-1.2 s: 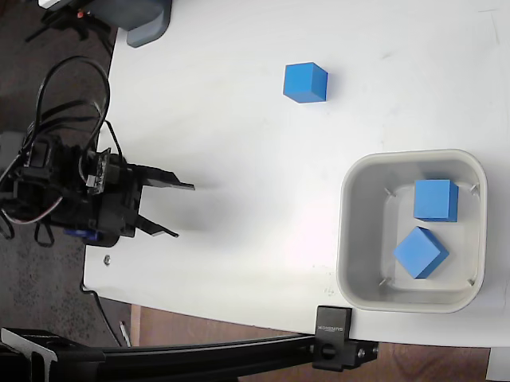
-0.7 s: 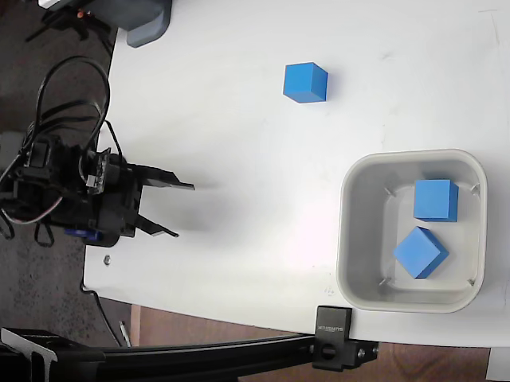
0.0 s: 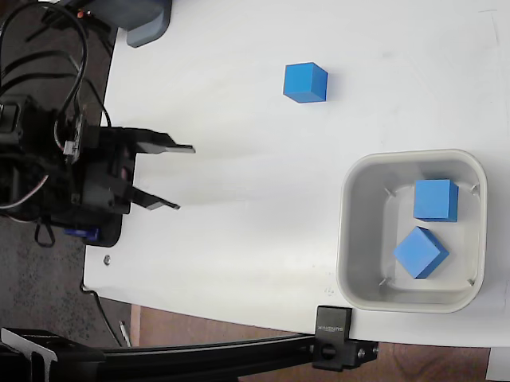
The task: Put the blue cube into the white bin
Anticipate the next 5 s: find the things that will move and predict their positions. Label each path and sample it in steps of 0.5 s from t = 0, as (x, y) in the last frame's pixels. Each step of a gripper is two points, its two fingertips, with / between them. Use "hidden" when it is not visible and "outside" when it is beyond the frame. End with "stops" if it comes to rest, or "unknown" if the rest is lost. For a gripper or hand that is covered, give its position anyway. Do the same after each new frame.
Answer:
blue cube: (305, 83) (305, 83) (305, 83) (305, 83) (305, 83) (305, 83) (305, 83) (303, 85) (300, 88) (325, 147) (363, 200)
black gripper: (195, 150)/(179, 208) (235, 101)/(218, 155) (274, 52)/(258, 101) (290, 50)/(276, 98) (299, 56)/(286, 104) (305, 58)/(293, 106) (311, 60)/(300, 107) (310, 64)/(302, 106) (307, 69)/(301, 104) (333, 125)/(327, 170) (355, 170)/(344, 229)

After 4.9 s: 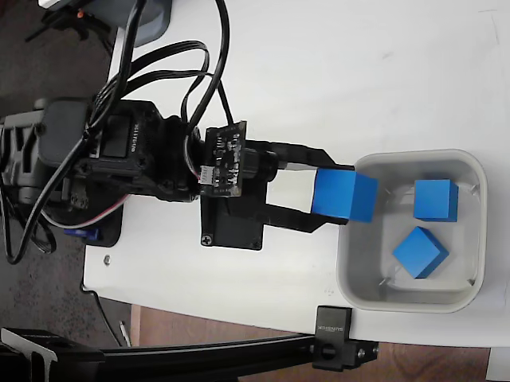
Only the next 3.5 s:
blue cube: (344, 195) (401, 211) stops
black gripper: (355, 169)/(347, 222) (300, 177)/(279, 247) (202, 183)/(183, 243) (187, 182)/(172, 233) (194, 191)/(177, 239) stops

